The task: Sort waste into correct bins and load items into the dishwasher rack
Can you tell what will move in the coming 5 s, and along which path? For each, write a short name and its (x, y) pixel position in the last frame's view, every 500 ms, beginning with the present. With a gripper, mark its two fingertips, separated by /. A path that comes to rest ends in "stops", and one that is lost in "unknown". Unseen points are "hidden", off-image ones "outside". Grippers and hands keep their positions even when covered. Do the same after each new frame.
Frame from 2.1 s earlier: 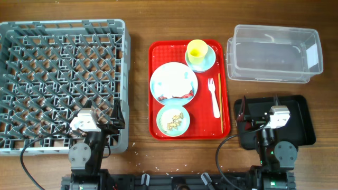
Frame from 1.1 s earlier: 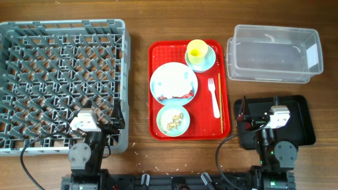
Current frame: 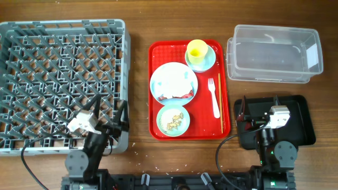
green bowl: (173, 120) (173, 120) (173, 120) (173, 120) (173, 120) (173, 120) (173, 120) (173, 120) (173, 120) (175, 119) (216, 116)
robot's left gripper: (100, 95)/(125, 101) (113, 85)/(138, 100) (111, 73)/(136, 80) (44, 94)/(63, 73) (47, 96)/(64, 74) stops
robot's right gripper: (244, 96)/(273, 95) (244, 96)/(273, 96) (244, 96)/(273, 96) (248, 93)/(278, 91) (239, 84)/(255, 74) (193, 80)/(213, 70) (172, 67)/(194, 70) (156, 119)/(167, 115) (152, 126)/(163, 124) (159, 123)/(163, 122) (172, 122)/(172, 122)

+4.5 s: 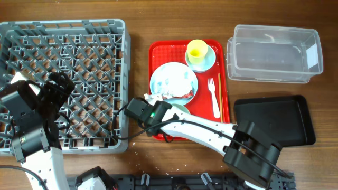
green bowl: (175, 119) (216, 116) (258, 114) (282, 112) (281, 112) (279, 111) (279, 109) (279, 109) (280, 106) (247, 110) (190, 118)
rice and food scraps: hidden hidden hidden (282, 116) (279, 121) (276, 126) stops
robot's right gripper: (159, 123)/(163, 122) (172, 122)/(172, 122) (236, 90)/(236, 90) (275, 100)/(275, 100) (269, 100)/(269, 100) (280, 101)/(279, 101) (292, 100)/(292, 100) (290, 100)/(290, 101) (292, 99)/(292, 99) (255, 87)/(255, 87) (178, 118)/(179, 118)

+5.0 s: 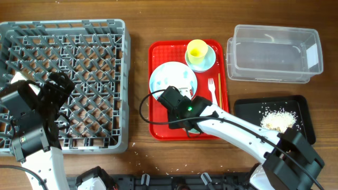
green bowl: (190, 118) (190, 118) (190, 118) (190, 118) (190, 118) (191, 118) (181, 106) (157, 76) (110, 52) (60, 40) (60, 53)
robot's left gripper: (48, 97)/(65, 75) (48, 97)/(65, 75) (48, 95)/(64, 73) (176, 94)/(198, 101) (200, 116)/(216, 127) (203, 121)/(212, 127) (207, 124)/(207, 124) (208, 101)/(208, 101) (88, 23)/(88, 23) (59, 35)/(59, 35) (56, 41)/(56, 41)
robot's right gripper: (178, 118)/(179, 118) (196, 65)/(224, 72) (288, 53)/(309, 76) stops

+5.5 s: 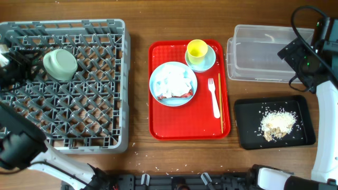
crumpled white napkin: (173, 81) (173, 81) (173, 81) (173, 81) (173, 81) (173, 81) (175, 77) (204, 64) (249, 55) (247, 57) (246, 58)
crumpled white napkin: (175, 83) (175, 83) (175, 83) (175, 83) (175, 83) (175, 83) (175, 83) (176, 81) (176, 81) (176, 81) (202, 62)
robot's left gripper: (43, 61)/(42, 51) (67, 61)/(67, 61) (71, 56)/(71, 56) (169, 69)/(183, 70) (99, 64)/(124, 55) (79, 70)/(101, 54) stops
robot's right gripper: (288, 53)/(309, 76) (288, 53)/(309, 76) (288, 53)/(309, 76) (288, 53)/(309, 76) (290, 47)/(310, 71) (169, 70)/(190, 72) (173, 83)/(179, 83) (223, 47)/(223, 47) (230, 36)/(252, 45) (174, 75)/(190, 78) (186, 73)/(186, 73)

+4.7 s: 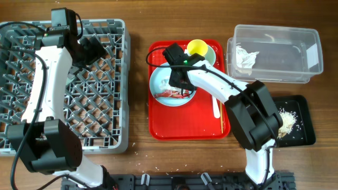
crumpled white napkin: (176, 81) (225, 45) (306, 31) (283, 54) (275, 62) stops
red wrapper: (173, 94) (178, 86) (180, 87) (179, 88) (186, 80) (239, 61) (271, 48) (272, 47) (273, 47) hidden (273, 47)
robot's left gripper: (79, 70)/(101, 54) (79, 70)/(101, 54) (79, 70)/(101, 54) (79, 70)/(101, 54) (79, 70)/(101, 54) (79, 70)/(101, 54) (79, 70)/(101, 54) (80, 70)/(102, 55) (129, 67)/(149, 57) (173, 60)/(197, 68) (200, 35)/(220, 46)
robot's right gripper: (178, 81)/(187, 84) (231, 37)/(231, 38) (253, 36)/(274, 50) (169, 81)/(190, 78) (178, 87)/(178, 87) (278, 28)/(282, 32) (238, 13)/(255, 27) (156, 78)/(179, 73) (221, 45)/(249, 52) (258, 43)/(281, 62) (264, 47)/(287, 67)

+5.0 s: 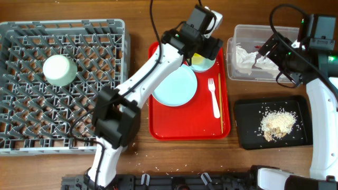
yellow cup: (197, 51) hidden hidden hidden hidden (65, 86) (63, 90) (62, 98) (64, 102) stops
robot's left gripper: (200, 35)/(220, 46) (200, 54)/(210, 60) (204, 58)/(204, 58) (131, 27)/(131, 27) (56, 68)/(56, 68) (51, 83)/(51, 83) (55, 87)/(54, 87) (37, 112)/(38, 90) (68, 82)/(68, 82) (56, 96)/(56, 96) (62, 91)/(62, 91)

